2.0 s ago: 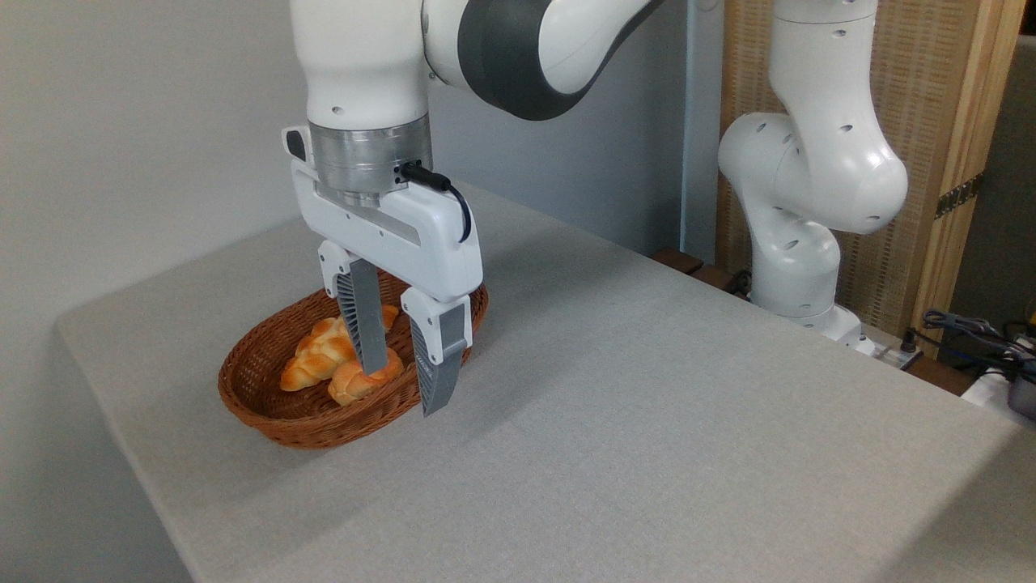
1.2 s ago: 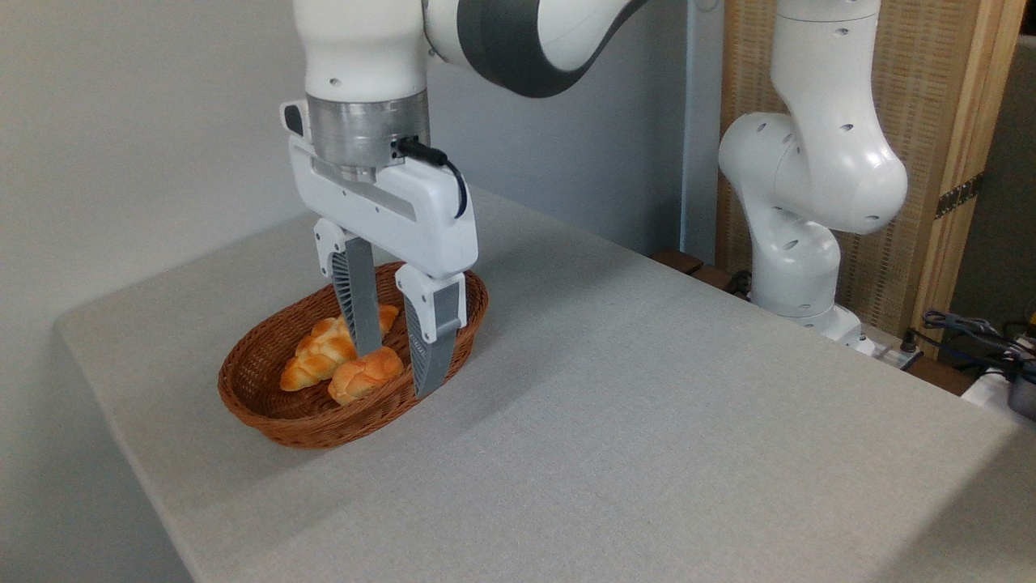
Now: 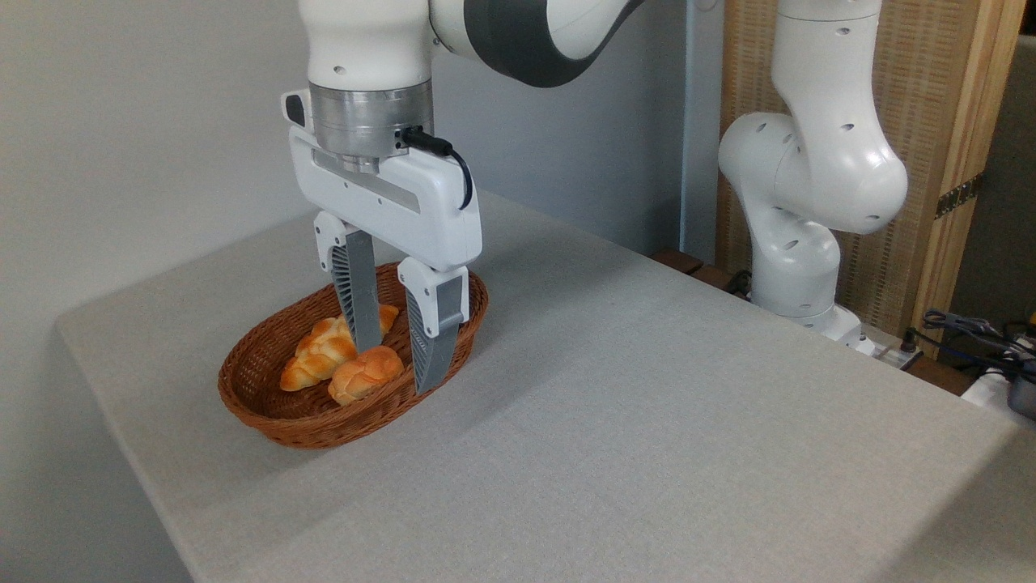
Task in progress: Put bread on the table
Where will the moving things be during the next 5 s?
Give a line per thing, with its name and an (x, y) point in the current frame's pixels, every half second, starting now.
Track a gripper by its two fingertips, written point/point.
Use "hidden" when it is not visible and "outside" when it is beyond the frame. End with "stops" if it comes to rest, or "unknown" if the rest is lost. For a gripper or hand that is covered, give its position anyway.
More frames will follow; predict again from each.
robot gripper: (367, 348)/(421, 392) (367, 349)/(422, 394) (367, 350)/(424, 396) (373, 356)/(432, 401) (382, 367)/(445, 410) (384, 381)/(446, 426) (377, 403)/(437, 447) (369, 406)/(428, 450) (363, 394)/(421, 439) (337, 359)/(388, 401) (318, 302)/(358, 339)

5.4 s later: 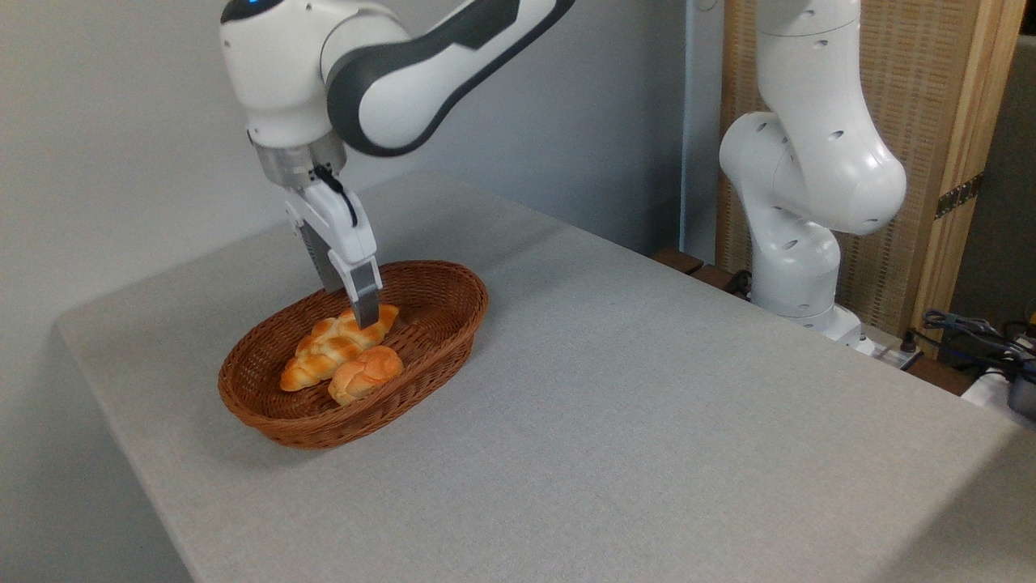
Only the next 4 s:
long braided bread: (337, 347) (334, 345) (333, 344) (335, 341) (337, 338) (339, 335) (365, 366) (407, 419) (448, 473)
robot gripper: (335, 291)/(367, 327) (340, 311)/(370, 342) (343, 321)/(370, 347) (343, 320)/(370, 344) (344, 316)/(372, 341) (345, 312)/(373, 337) (359, 330)/(394, 358) (383, 362)/(427, 396) (406, 394)/(460, 434)

